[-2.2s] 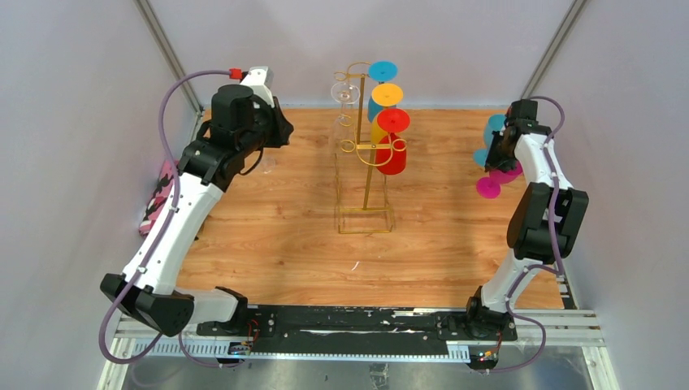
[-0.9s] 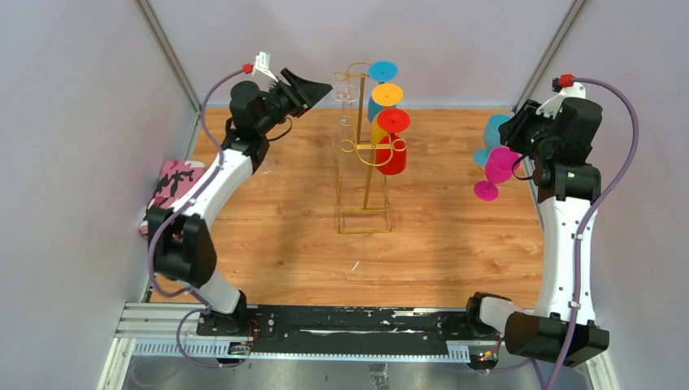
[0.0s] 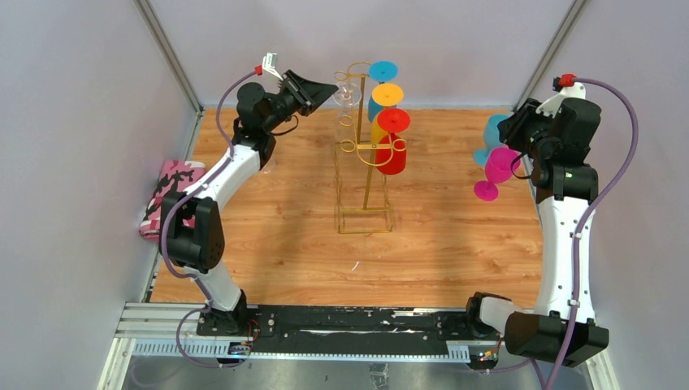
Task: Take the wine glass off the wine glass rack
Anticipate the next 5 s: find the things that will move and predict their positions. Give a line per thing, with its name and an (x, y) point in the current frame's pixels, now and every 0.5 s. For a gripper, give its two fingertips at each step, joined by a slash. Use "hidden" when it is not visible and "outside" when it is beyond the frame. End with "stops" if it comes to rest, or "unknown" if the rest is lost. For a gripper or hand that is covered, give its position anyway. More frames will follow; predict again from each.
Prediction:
clear wine glass: (347, 103) (347, 98) (347, 97) (347, 95) (348, 95) (347, 98) (344, 94) (335, 97) (321, 104) (295, 97) (285, 103)
robot's left gripper: (336, 89)/(337, 86) (334, 90)/(334, 89) (334, 93)/(335, 89) (335, 95)/(336, 93) (336, 91)/(336, 90) (335, 94)/(335, 93) (330, 82)/(330, 81) (317, 85)/(318, 84) (310, 85)/(311, 84) (274, 87)/(275, 86) (262, 99)/(262, 99)
robot's right gripper: (500, 123)/(508, 126) (496, 124)/(504, 126) (493, 123)/(500, 125) (490, 123)/(497, 125) (489, 122)/(495, 124) (486, 123)/(493, 125) (484, 123)/(491, 125) (482, 123)/(489, 125) (479, 123)/(486, 125) (449, 127)/(457, 128) (396, 119)/(396, 115)

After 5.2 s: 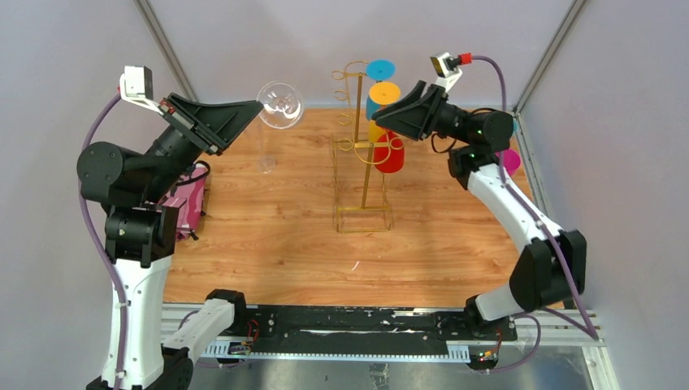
clear wine glass: (281, 105) (268, 109) (271, 111) (282, 116) (295, 121) (307, 127) (318, 129) (435, 119) (467, 96) (460, 125) (451, 136)
robot's left gripper: (259, 102)/(259, 101) (244, 103)/(244, 103) (241, 108)/(240, 108) (244, 113)/(243, 113) (244, 117)/(243, 117) (234, 109)/(233, 109) (239, 108)/(239, 108) (266, 96)/(267, 96) (285, 93)/(285, 93) (286, 110)/(287, 110) (292, 115)/(292, 115)
robot's right gripper: (377, 119)/(372, 115) (342, 115)/(331, 114) (317, 108)/(305, 107) (309, 109)/(298, 110) (314, 117)/(304, 118) (353, 138)/(343, 133) (358, 135)/(357, 134) (483, 137)/(485, 135) (464, 94)/(467, 94) (457, 119)/(460, 119) (448, 129)/(450, 129)

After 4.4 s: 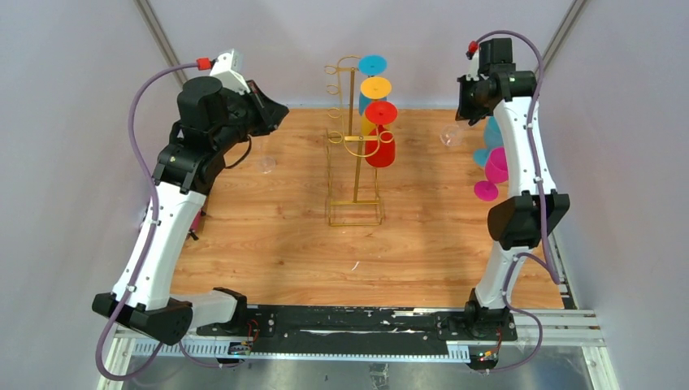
clear wine glass: (462, 124) (451, 135) (454, 142) stops
robot's left gripper: (285, 107)/(286, 107) (291, 116)/(292, 115) (296, 114)/(296, 114) (299, 119)/(300, 119) (301, 119)/(302, 119) (302, 123)/(303, 123) stops
robot's right gripper: (460, 118)/(462, 118) (447, 129)/(450, 129) (452, 135)/(454, 135) (450, 139)/(459, 138) (462, 112)/(475, 111) (418, 105)/(422, 106) (403, 97)/(404, 99) (391, 109)/(392, 111) (388, 109)/(388, 109) (386, 107)/(386, 107) (388, 103)/(388, 103)

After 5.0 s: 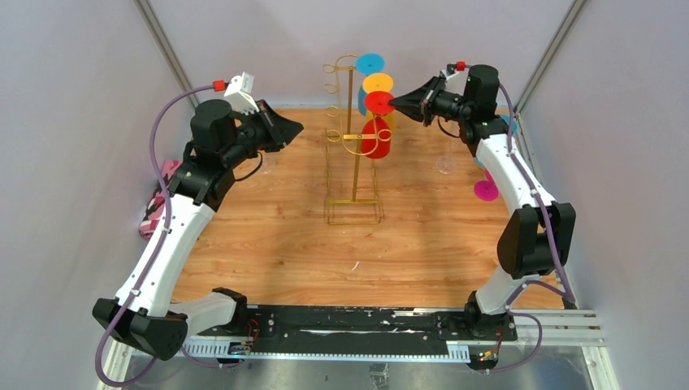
red wine glass: (377, 127) (393, 129) (427, 118) (435, 93) (373, 107) (368, 105) (360, 111) (334, 122) (272, 82) (243, 136) (243, 162)
robot's left gripper: (301, 125)/(302, 125) (302, 126)/(303, 126) (314, 123)/(317, 123) (329, 99)/(323, 106) (331, 106)/(318, 116) (334, 106)/(323, 114) (337, 106)/(325, 114) (307, 127)/(306, 128) (285, 95)/(285, 96) (233, 122)/(235, 122) (251, 176)/(252, 175)
robot's right gripper: (389, 103)/(389, 103) (402, 109)/(402, 109) (443, 98)/(443, 98) (471, 87)/(471, 87) (408, 105)/(408, 105) (404, 106)/(404, 106) (392, 109)/(392, 109) (388, 112)/(388, 112) (396, 132)/(392, 123) (420, 126)/(440, 120) (409, 132)/(433, 129)

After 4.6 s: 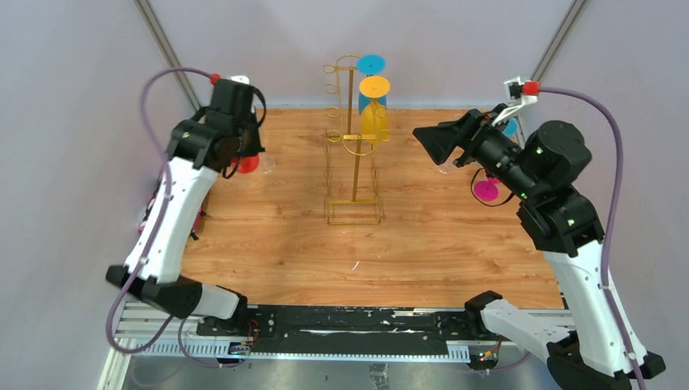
red wine glass: (239, 153) (244, 164) (249, 176) (252, 181) stops
robot's left gripper: (249, 145)/(250, 144) (255, 173)/(256, 173) (262, 175)/(263, 174) (260, 166)/(273, 162) (248, 119)/(263, 117) (240, 129)/(256, 128) stops
robot's right gripper: (416, 128)/(438, 123) (410, 133)/(433, 129) (419, 131)/(443, 130) (419, 113)/(436, 116) (403, 89)/(407, 93) (393, 75)/(396, 79) (386, 77)/(388, 82) (384, 85)/(385, 87) (383, 86)/(383, 86) (386, 80)/(386, 80) (397, 82)/(397, 82)

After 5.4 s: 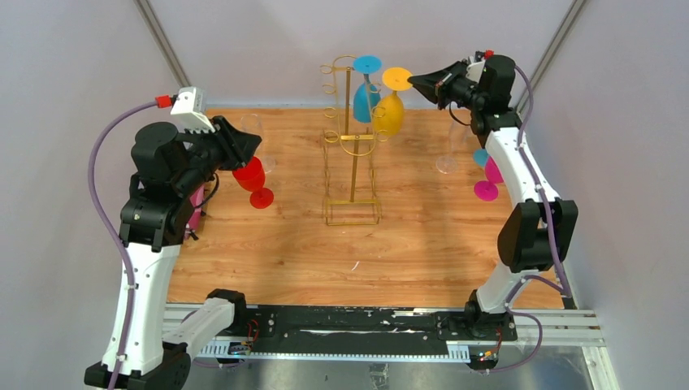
yellow wine glass: (391, 103) (419, 110) (435, 105) (419, 111) (377, 119) (356, 122) (312, 98) (250, 97) (189, 134) (216, 152) (223, 163)
robot's left gripper: (250, 136)/(260, 136) (285, 121)/(295, 122) (312, 100)/(317, 106) (331, 87)/(316, 100) (359, 101)/(337, 115) (329, 129)/(323, 134) (326, 130)/(325, 131) (173, 104)/(174, 103) (198, 128)/(199, 128) (223, 141)/(223, 141) (233, 155)/(233, 154)
robot's right gripper: (409, 80)/(409, 80) (456, 87)/(456, 87) (462, 100)/(462, 100) (473, 116)/(473, 116) (417, 117)/(417, 117) (411, 111)/(411, 111) (402, 117)/(398, 109) (429, 138)/(445, 125) (417, 137)/(436, 129) (410, 138)/(429, 131) (419, 128)/(439, 124)

